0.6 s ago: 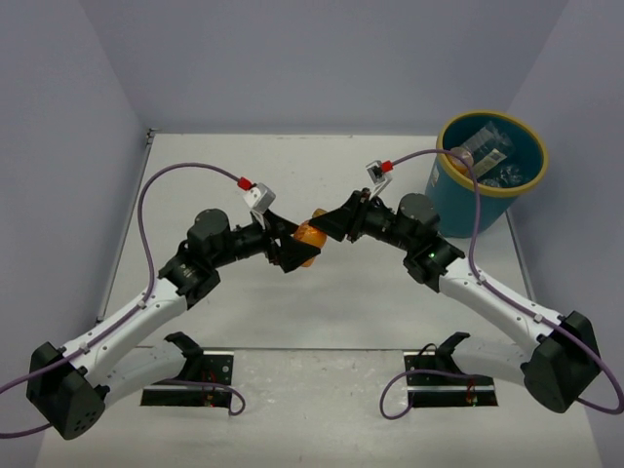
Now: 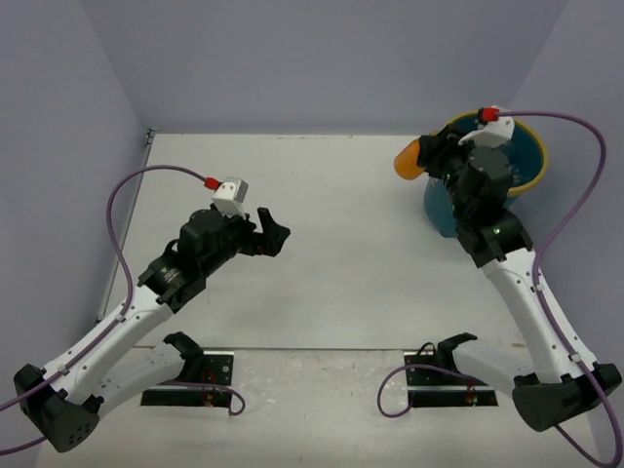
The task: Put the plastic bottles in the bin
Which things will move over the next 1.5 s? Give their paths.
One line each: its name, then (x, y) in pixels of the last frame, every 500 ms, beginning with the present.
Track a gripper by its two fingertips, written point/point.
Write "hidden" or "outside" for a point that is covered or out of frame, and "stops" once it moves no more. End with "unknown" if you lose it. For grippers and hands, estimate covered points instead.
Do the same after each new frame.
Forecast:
orange plastic bottle: (417, 156) (440, 159) (462, 163) (485, 166)
robot's left gripper: (258, 224)/(289, 230) (228, 232)/(262, 226) stops
robot's right gripper: (423, 137)/(439, 141) (480, 109)/(496, 118) (467, 108)/(505, 128) (483, 111)/(522, 133)

